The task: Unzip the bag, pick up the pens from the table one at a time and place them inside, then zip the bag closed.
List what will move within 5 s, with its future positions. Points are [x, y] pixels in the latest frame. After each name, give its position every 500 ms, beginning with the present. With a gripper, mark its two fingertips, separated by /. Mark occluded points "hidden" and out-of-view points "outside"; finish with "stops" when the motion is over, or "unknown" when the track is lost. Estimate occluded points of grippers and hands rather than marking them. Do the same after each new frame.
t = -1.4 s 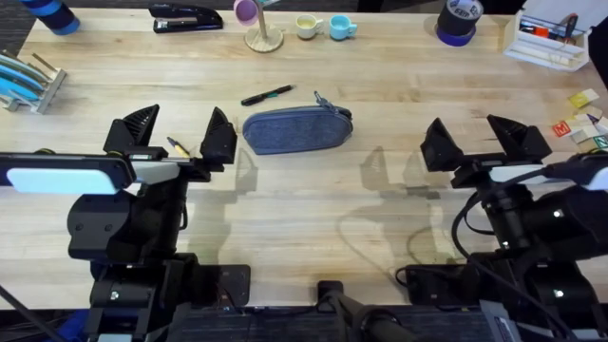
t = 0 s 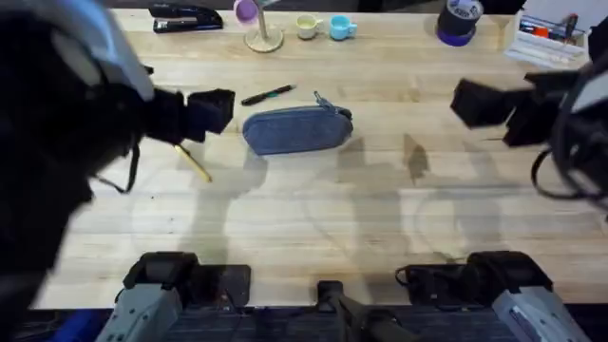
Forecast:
robot's left gripper: [154, 69]/[216, 86] [167, 53]/[224, 69] [197, 86]/[239, 121] [220, 77]/[246, 125] [233, 88]/[246, 138] [231, 93]/[240, 139] [241, 109]/[247, 145] [251, 101]/[257, 137] [261, 116]/[262, 136] [262, 126]/[262, 126] [262, 125]/[262, 126]
robot's right gripper: [466, 78]/[528, 72] [449, 50]/[507, 38] [447, 47]/[504, 35] [446, 47]/[503, 35] [446, 47]/[503, 35] [446, 47]/[503, 35] [446, 47]/[503, 35] [446, 47]/[503, 36] [446, 47]/[503, 36] [444, 36]/[499, 25] [395, 48]/[436, 32]

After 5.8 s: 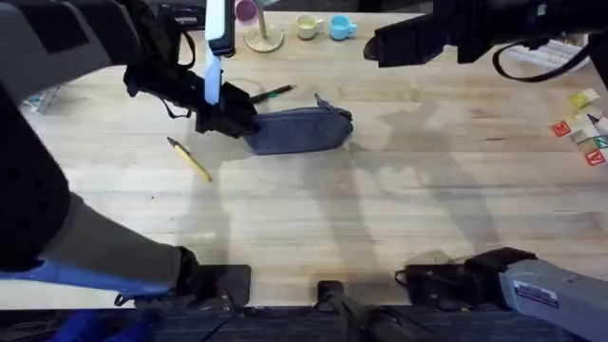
robot's right gripper: [366, 46]/[405, 28] [365, 47]/[404, 34] [344, 72]/[379, 67] [321, 87]/[354, 80] [310, 101]/[340, 92] [311, 108]/[329, 99] [318, 103]/[318, 103] [318, 102]/[318, 102] [310, 102]/[311, 102] [300, 96]/[300, 96] [275, 109]/[275, 109]

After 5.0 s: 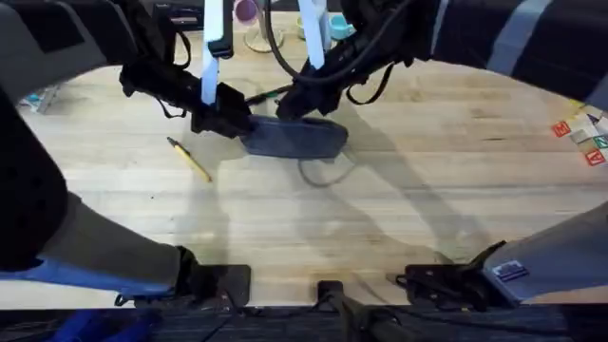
robot's left gripper: [257, 126]/[257, 126] [257, 125]/[257, 126] [257, 125]/[257, 125] [256, 123]/[256, 123] [256, 124]/[256, 124] [257, 124]/[257, 124] [259, 106]/[261, 143] [239, 102]/[242, 137] [214, 81]/[220, 119] [201, 64]/[213, 121] [205, 51]/[220, 112]
robot's right gripper: [275, 109]/[275, 109] [256, 102]/[256, 102] [241, 101]/[241, 101] [229, 94]/[229, 94] [233, 107]/[254, 83] [276, 83]/[306, 59] [281, 71]/[315, 45] [283, 90]/[315, 60] [281, 77]/[313, 43] [292, 84]/[313, 58] [302, 77]/[302, 77]

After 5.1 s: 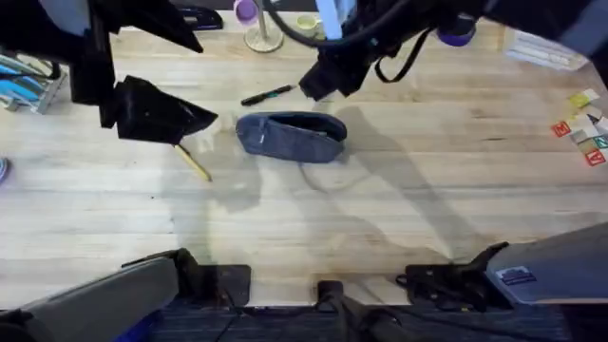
robot's left gripper: [202, 49]/[218, 110] [183, 52]/[208, 103] [182, 54]/[207, 104] [179, 55]/[205, 105] [172, 50]/[208, 87] [152, 82]/[202, 71] [149, 112]/[196, 81] [147, 152]/[192, 120] [173, 170]/[209, 139] [174, 179]/[207, 149] [174, 180]/[207, 151]
robot's right gripper: [303, 87]/[303, 87] [293, 108]/[293, 108] [292, 126]/[292, 126] [286, 143]/[297, 110] [284, 132]/[298, 94] [282, 113]/[297, 68] [281, 109]/[297, 63] [296, 92]/[322, 54] [305, 78]/[337, 36] [311, 70]/[346, 24] [311, 69]/[346, 24]

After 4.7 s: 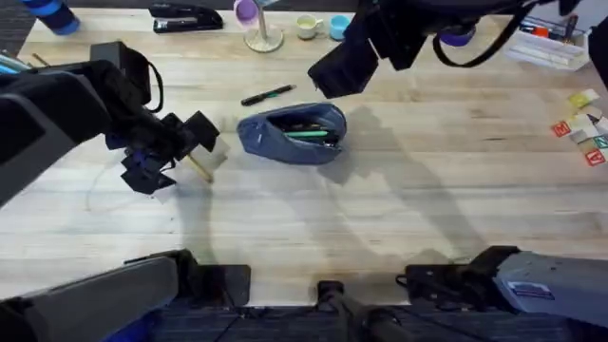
yellow pen: [190, 160] [190, 160] [186, 161] [200, 101] [253, 35] [303, 43] [329, 84] [315, 112] [304, 117] [301, 121] [300, 123]
robot's left gripper: [174, 179]/[207, 149] [179, 175]/[200, 157] [190, 162]/[190, 162] [186, 98]/[187, 98] [253, 26]/[253, 26] [302, 50]/[303, 50] [325, 87]/[325, 87] [309, 118]/[309, 118] [290, 117]/[291, 122] [286, 102]/[294, 138] [278, 87]/[289, 126]
robot's right gripper: [311, 69]/[346, 24] [311, 69]/[346, 24] [316, 81]/[350, 36] [344, 82]/[382, 27] [358, 100]/[395, 43] [376, 92]/[418, 30] [376, 87]/[420, 24] [375, 78]/[421, 15] [373, 76]/[419, 13] stops

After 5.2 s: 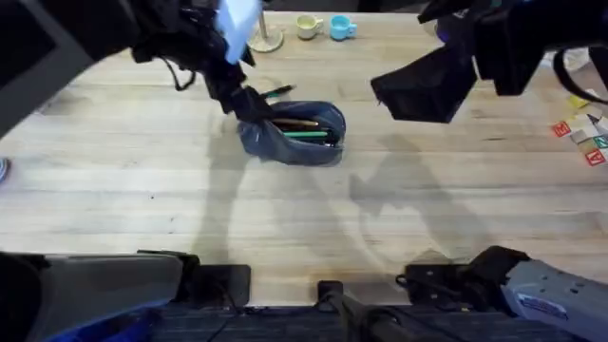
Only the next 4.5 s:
black and green pen: [267, 95] [267, 95] [267, 95] [267, 95] [267, 95] [267, 95] [267, 95] [264, 91] [263, 91] [254, 68]
robot's left gripper: [257, 66]/[274, 106] [215, 50]/[244, 82] [216, 42]/[246, 73] [238, 65]/[264, 89] [247, 76]/[271, 98] [251, 88]/[275, 109] [251, 87]/[274, 107] [261, 93]/[262, 94] [261, 92]/[262, 92] [250, 71]/[250, 71]
robot's right gripper: [371, 75]/[417, 13] [345, 65]/[388, 11] [332, 49]/outside stops

